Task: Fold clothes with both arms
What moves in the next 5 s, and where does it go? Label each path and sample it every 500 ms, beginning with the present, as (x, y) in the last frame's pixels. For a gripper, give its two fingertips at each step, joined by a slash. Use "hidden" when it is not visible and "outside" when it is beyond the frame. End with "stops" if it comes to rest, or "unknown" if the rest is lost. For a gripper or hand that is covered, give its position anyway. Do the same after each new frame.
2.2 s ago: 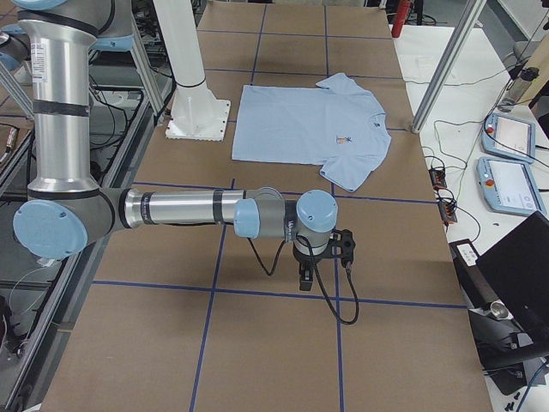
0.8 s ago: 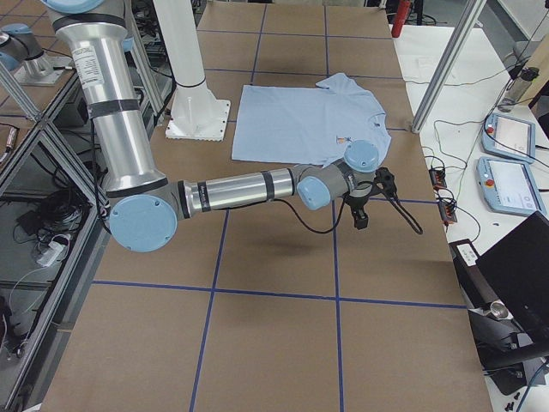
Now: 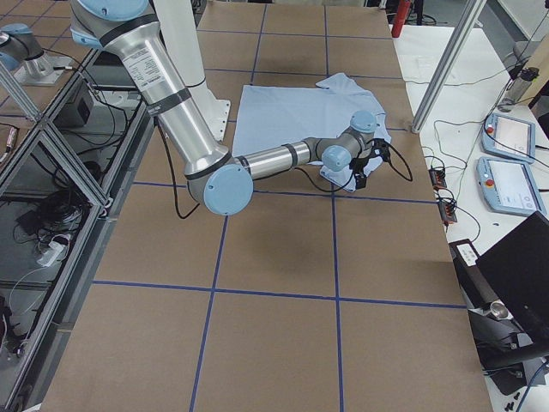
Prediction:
robot's left gripper: outside/(336, 1) outside/(336, 1) outside/(336, 1) outside/(336, 1) outside/(336, 1) outside/(336, 1) outside outside (345, 15)/(346, 21) (340, 48)/(344, 55) (339, 63)/(343, 71)
robot's right gripper: (352, 170)/(358, 188) (350, 178)/(356, 196) (351, 184)/(354, 194) (353, 185)/(353, 186) (348, 167)/(348, 167) (354, 140)/(354, 140) (364, 131)/(364, 132) (360, 124)/(364, 135) (353, 117)/(355, 132) (352, 135)/(353, 151) (342, 140)/(348, 157)

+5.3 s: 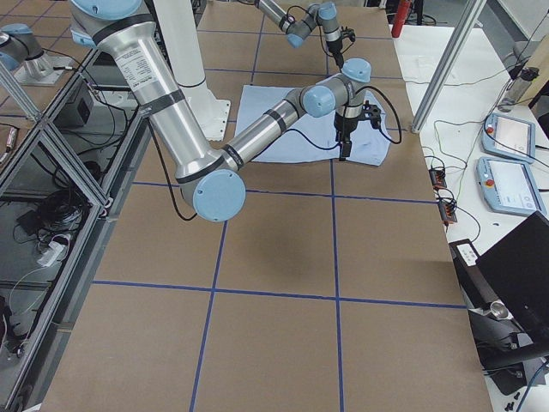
robot's left gripper: (337, 67)/(341, 74) (335, 70)/(338, 78) (337, 72)/(340, 79) (337, 73)/(340, 79) (339, 77)/(340, 77) (341, 75)/(341, 76) (345, 93)/(345, 93) (351, 104)/(351, 105) (343, 96)/(348, 102) (323, 71)/(325, 78) (309, 52)/(309, 58)
robot's right gripper: (338, 142)/(341, 160) (334, 143)/(337, 161) (333, 141)/(335, 159) (333, 140)/(335, 158) (334, 140)/(336, 158) (333, 140)/(335, 158) (333, 141)/(335, 159) (333, 143)/(335, 161) (330, 142)/(332, 160) (304, 135)/(304, 152) (263, 132)/(260, 148)

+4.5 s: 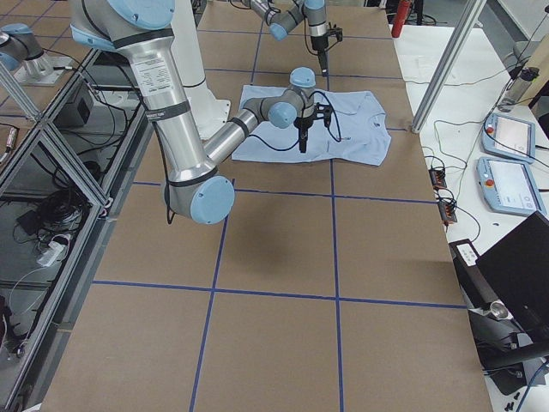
robot's left gripper: (323, 70)/(324, 77) (309, 52)/(309, 58) (308, 49)/(307, 55) (308, 48)/(307, 54) (307, 48)/(307, 54) (307, 49)/(307, 55) (307, 48)/(307, 55) (293, 51)/(295, 56) (262, 70)/(266, 77) (247, 79)/(251, 88) (245, 82)/(249, 90)
robot's right gripper: (303, 135)/(303, 152) (262, 132)/(258, 148) (242, 142)/(237, 157) (238, 149)/(233, 164) (237, 151)/(233, 164) (237, 156)/(235, 161) (237, 157)/(237, 157) (240, 148)/(240, 148) (244, 143)/(244, 143) stops

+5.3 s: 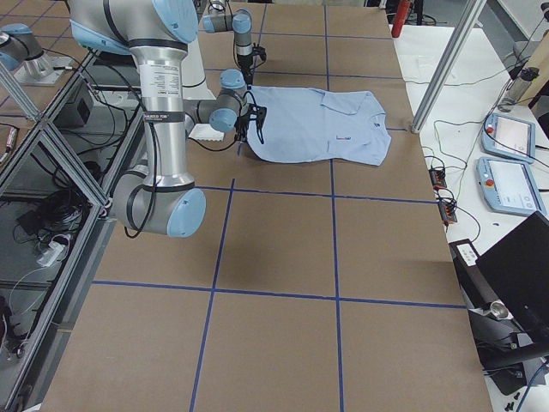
light blue t-shirt: (311, 124) (311, 124) (311, 124) (310, 124) (305, 123) (299, 122) (289, 121) (284, 121) (291, 123) (298, 124) (304, 124)
robot's left gripper: (246, 84)/(249, 90) (246, 85)/(248, 90) (246, 86)/(248, 90) (245, 88)/(246, 90) (246, 87)/(246, 87) (239, 76)/(239, 76) (219, 68)/(219, 68) (215, 65)/(215, 65) (241, 68)/(241, 69) (261, 72)/(261, 72) (284, 70)/(284, 70)
robot's right gripper: (245, 141)/(245, 142) (245, 142)/(245, 142) (245, 142)/(245, 142) (245, 142)/(245, 142) (245, 142)/(244, 143) (232, 136)/(232, 137) (208, 132)/(208, 132) (211, 129)/(211, 129) (247, 130)/(247, 130) (281, 134)/(281, 134) (302, 135)/(302, 136)

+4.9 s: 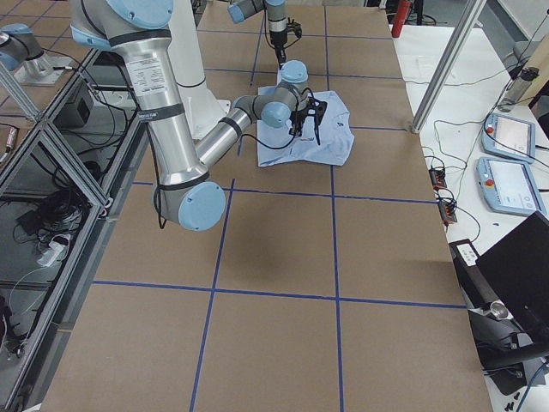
robot's left gripper: (280, 70)/(280, 70) (309, 70)/(309, 70) (324, 78)/(324, 78) (327, 83)/(328, 83) (328, 83)/(328, 83) (329, 84)/(329, 84) (327, 81)/(331, 85) (325, 74)/(332, 81) (322, 67)/(329, 75) stops
robot's right gripper: (299, 134)/(299, 135) (327, 137)/(326, 137) (340, 140)/(339, 140) (344, 148)/(344, 148) (343, 149)/(343, 149) (342, 148)/(342, 149) (342, 144)/(339, 154) (333, 138)/(328, 155) (300, 145)/(296, 162) (286, 151)/(283, 167) (284, 157)/(282, 166)

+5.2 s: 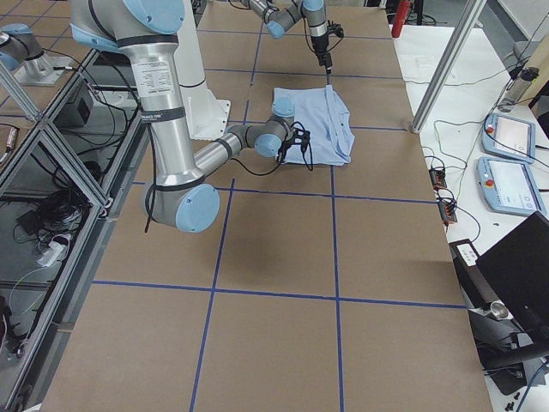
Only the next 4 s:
light blue t-shirt: (313, 126) (303, 132) (285, 138) (267, 143) (262, 145) stops
robot's left gripper: (321, 67)/(328, 75) (321, 67)/(328, 74) (322, 66)/(328, 74) (321, 66)/(327, 73) (301, 74)/(308, 81) (267, 91)/(277, 98) (258, 96)/(267, 103) stops
robot's right gripper: (283, 160)/(282, 163) (267, 162)/(267, 162) (224, 156)/(224, 156) (207, 149)/(206, 155) (242, 126)/(238, 145) (267, 111)/(262, 131) (273, 111)/(269, 132) stops

